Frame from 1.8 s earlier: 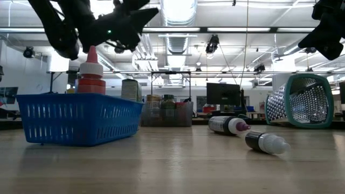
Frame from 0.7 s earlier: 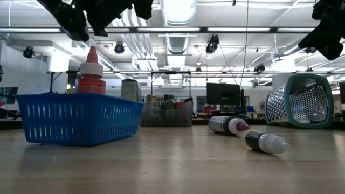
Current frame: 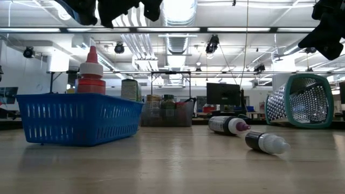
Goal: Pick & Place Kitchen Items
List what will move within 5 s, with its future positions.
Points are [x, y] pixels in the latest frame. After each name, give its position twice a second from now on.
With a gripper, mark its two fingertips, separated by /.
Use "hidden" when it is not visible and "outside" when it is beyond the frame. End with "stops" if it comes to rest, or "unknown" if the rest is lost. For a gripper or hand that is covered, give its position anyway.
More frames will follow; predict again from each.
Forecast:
robot's left gripper: outside outside outside outside outside [120, 2]/outside [118, 10]/[135, 1] [127, 28]/[148, 16] [130, 44]/[154, 37] [123, 60]/[148, 58] [123, 71]/[149, 70]

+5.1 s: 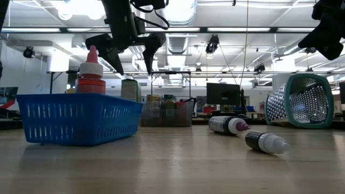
green Apple Jacks cereal box: [131, 105] [131, 105] [131, 105] [131, 105] [131, 105] [131, 105] [130, 105] [130, 105] [129, 105] [125, 96] [114, 73]
robot's left gripper: [122, 73]/[149, 73] [116, 87]/[143, 87] [117, 91]/[145, 90] [119, 91]/[145, 90] [122, 91]/[143, 90] [123, 91]/[142, 90] [124, 91]/[140, 90] [125, 91]/[139, 91] [128, 90]/[136, 95] [127, 82]/[130, 86] [115, 56]/[117, 58]

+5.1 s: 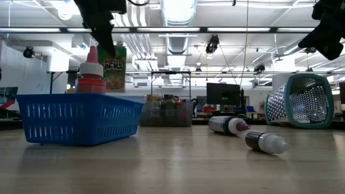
green Apple Jacks cereal box: [112, 69] [98, 71] [85, 73] [75, 76] [75, 80] [75, 89] [75, 94] [74, 100] [73, 104] stops
robot's left gripper: [112, 53]/[114, 55] [91, 53]/[89, 56] [82, 51]/[79, 55] [78, 57]/[74, 61] [80, 61]/[76, 65] [80, 71]/[75, 75] [79, 71]/[74, 76] [78, 80]/[73, 85] [78, 87]/[73, 93] stops

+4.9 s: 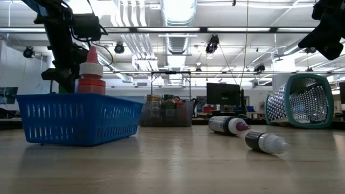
robot's left gripper: [78, 85]/[73, 92] [79, 85]/[73, 92] [79, 86]/[74, 92] [79, 89]/[72, 96] [80, 87]/[72, 96] [81, 79]/[75, 88] [92, 64]/[92, 69] [111, 55]/[112, 52] [127, 45]/[126, 39] [145, 40]/[142, 34] [168, 50]/[164, 48]

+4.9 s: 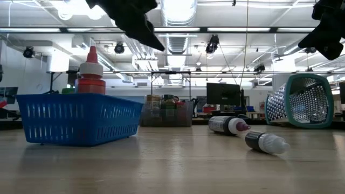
robot's left gripper: [163, 49]/[159, 47] [180, 59]/[176, 59] [189, 55]/[182, 56] [196, 55]/[183, 63] [204, 61]/[189, 71] [212, 70]/[196, 80] [187, 51]/[178, 50] [153, 25]/[144, 20] [137, 10]/outside [131, 19]/[125, 6] [123, 15]/[118, 2]
robot's right gripper: [299, 46]/[299, 46] [299, 46]/[299, 46] [299, 46]/[299, 46] [299, 46]/[299, 46] [299, 46]/[299, 46] [299, 46]/[299, 46] [299, 46]/[299, 46] [299, 46]/[299, 46] [299, 46]/[299, 46] [299, 46]/[299, 46] [293, 38]/[293, 38]

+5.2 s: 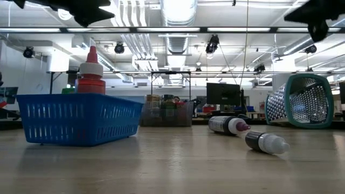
robot's right gripper: [284, 19]/[284, 19] outside outside outside outside [204, 9]/[217, 19] [217, 53]/[231, 61] [229, 88]/[249, 95] [239, 126]/[262, 127] [239, 134]/[258, 136] [236, 135]/[254, 136]

